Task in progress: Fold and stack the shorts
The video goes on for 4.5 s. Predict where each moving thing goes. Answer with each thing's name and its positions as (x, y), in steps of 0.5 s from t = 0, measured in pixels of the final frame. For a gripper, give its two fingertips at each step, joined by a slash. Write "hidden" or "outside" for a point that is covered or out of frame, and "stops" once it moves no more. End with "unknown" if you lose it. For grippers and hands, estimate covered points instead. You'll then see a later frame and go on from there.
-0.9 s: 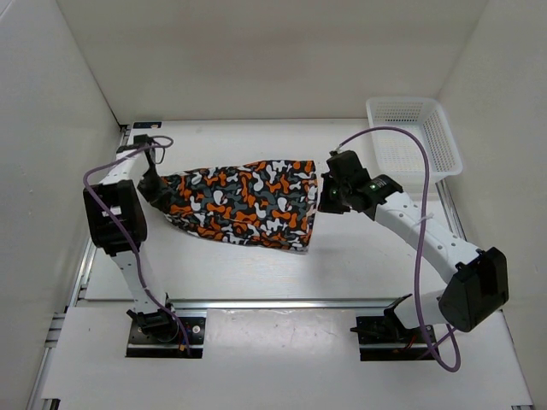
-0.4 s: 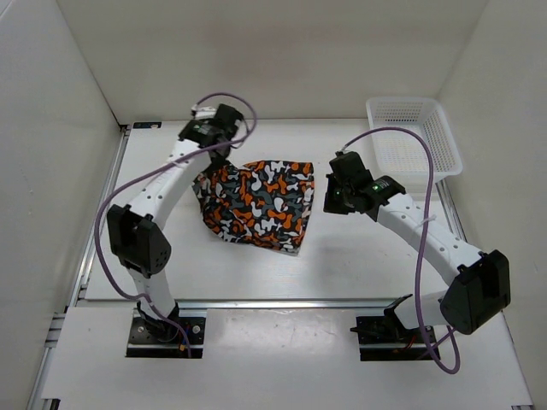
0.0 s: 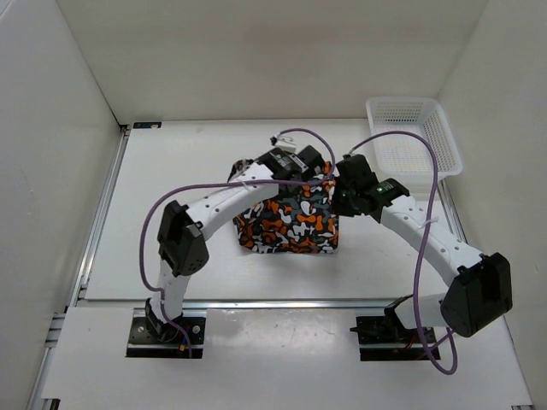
orange camouflage shorts: (286, 208) (290, 208) (290, 206) (299, 206) (302, 208) stops
robot's left gripper: (261, 192)/(264, 192) (248, 187)/(251, 187) (247, 186)/(249, 186) (283, 174)/(286, 174) (310, 197)/(312, 198) (308, 180)/(333, 185) (276, 186)/(276, 186) (280, 216)/(280, 216) (265, 176)/(283, 176) unknown
robot's right gripper: (332, 210)/(332, 210) (338, 213)/(351, 218) (335, 210)/(337, 211) (335, 210)/(335, 210) (334, 209)/(334, 209) (335, 211)/(335, 211) (351, 198)/(355, 199) (329, 210)/(329, 210) (341, 165)/(369, 173) unknown

